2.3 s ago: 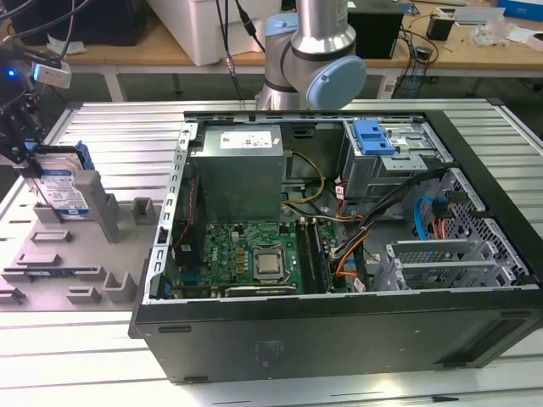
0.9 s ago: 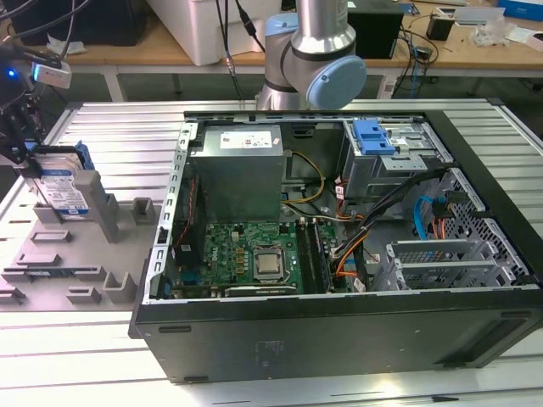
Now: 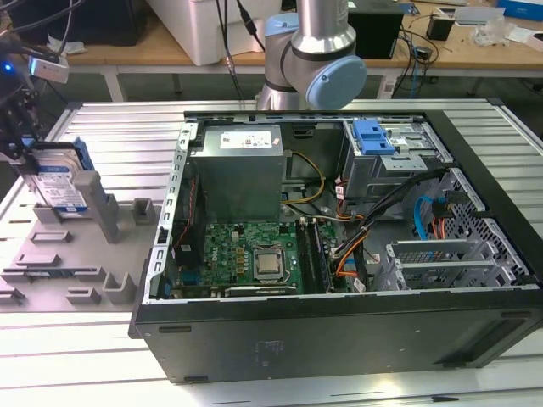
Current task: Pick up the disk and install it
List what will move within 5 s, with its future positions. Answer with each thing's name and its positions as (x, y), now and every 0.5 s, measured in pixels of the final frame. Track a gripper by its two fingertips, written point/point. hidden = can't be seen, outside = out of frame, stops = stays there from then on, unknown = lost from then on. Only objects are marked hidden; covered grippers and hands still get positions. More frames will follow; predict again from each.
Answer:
hard disk in blue caddy: (60, 181) (59, 178) (57, 175) (55, 173) (53, 171) (51, 168) (49, 165) (47, 161) (44, 157) (42, 153) (39, 149)
gripper: (37, 163)/(29, 174) (35, 160)/(27, 171) (33, 157)/(24, 168) (31, 154)/(22, 165) (29, 152)/(19, 163) (27, 150)/(17, 161) (24, 147)/(15, 158) (22, 144)/(12, 154) (19, 139)/(8, 149) (15, 133)/(4, 144) (11, 128)/(0, 138)

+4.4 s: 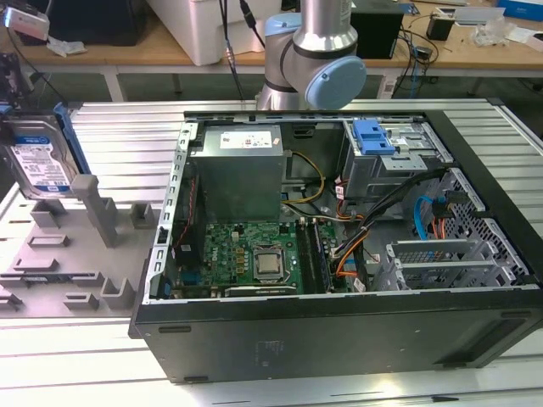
hard disk in blue caddy: (42, 154) (39, 150) (36, 146) (33, 142) (31, 139) (30, 138) (30, 138) (29, 138) (26, 133) (23, 126) (18, 116)
gripper: (16, 135)/(5, 145) (12, 129)/(1, 140) (9, 124)/outside (5, 121)/outside (3, 118)/outside (2, 117)/outside (2, 117)/outside (2, 117)/outside outside outside outside

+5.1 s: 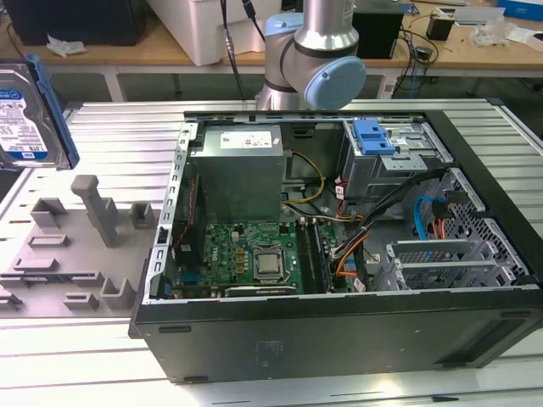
hard disk in blue caddy: (17, 114) (12, 105) (7, 95) (3, 88) (3, 88) (5, 87) (7, 87) (9, 86) (11, 86) (16, 85) (24, 84)

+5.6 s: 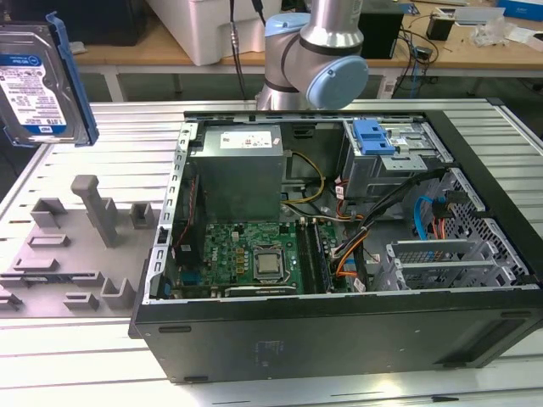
hard disk in blue caddy: (33, 82) (38, 81) (45, 80) (54, 78) (64, 77) (75, 77) (86, 76) (95, 77) (103, 79) (107, 82) (111, 86)
gripper: (3, 59)/outside (10, 57)/outside (17, 56)/(4, 63) (26, 54)/(14, 61) (36, 52)/(24, 60) (49, 52)/(38, 60) (59, 52)/(48, 60) (67, 52)/(57, 60) (78, 54)/(67, 62) (83, 56)/(72, 64) (82, 59)/(71, 68)

